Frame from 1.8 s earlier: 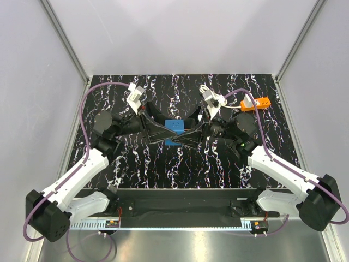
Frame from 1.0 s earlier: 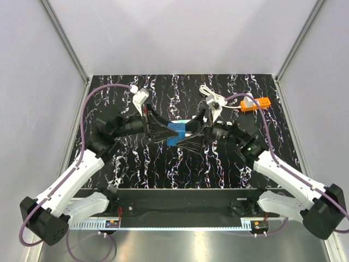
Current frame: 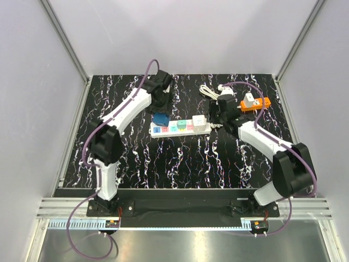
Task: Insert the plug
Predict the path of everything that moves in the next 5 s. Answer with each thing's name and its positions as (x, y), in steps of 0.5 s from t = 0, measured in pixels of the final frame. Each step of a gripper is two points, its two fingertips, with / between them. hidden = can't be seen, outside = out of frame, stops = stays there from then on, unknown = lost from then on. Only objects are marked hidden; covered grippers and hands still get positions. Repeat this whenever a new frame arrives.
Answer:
blue cube plug: (161, 119) (158, 121) (161, 123) (161, 126) (162, 125) (162, 125) (163, 125) (164, 126) (165, 130) (166, 135) (169, 142)
white power strip: (181, 129) (181, 129) (181, 129) (181, 129) (181, 129) (181, 129) (181, 129) (181, 129) (181, 133) (181, 136) (184, 141)
robot's left gripper: (156, 114)/(168, 115) (153, 118)/(165, 117) (156, 122)/(168, 121) (156, 124)/(168, 122) (157, 123)/(168, 122) (157, 122)/(169, 121) (157, 122)/(169, 121) (159, 122)/(170, 122) (160, 125)/(172, 125) (160, 131)/(171, 129) (163, 137)/(174, 135)

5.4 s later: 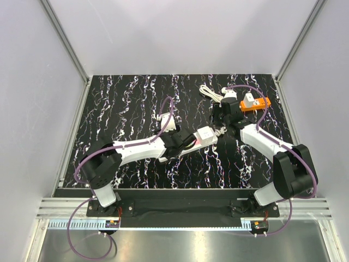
robot's left gripper: (164, 142)/(176, 138) (164, 147)/(178, 145) (165, 144)/(183, 142) (163, 146)/(181, 144) (163, 141)/(179, 140) (174, 142)/(174, 142) (177, 148)/(177, 148) (173, 145)/(173, 145) (151, 105)/(172, 107) (142, 118)/(162, 125) (137, 117)/(156, 125)
robot's right gripper: (211, 118)/(218, 118) (211, 118)/(218, 118) (210, 118)/(218, 118) (210, 118)/(218, 118) (210, 118)/(218, 118) (210, 118)/(218, 118) (210, 118)/(218, 118) (210, 118)/(217, 119) (208, 116)/(225, 117) (228, 124)/(242, 123) (230, 125)/(246, 126)

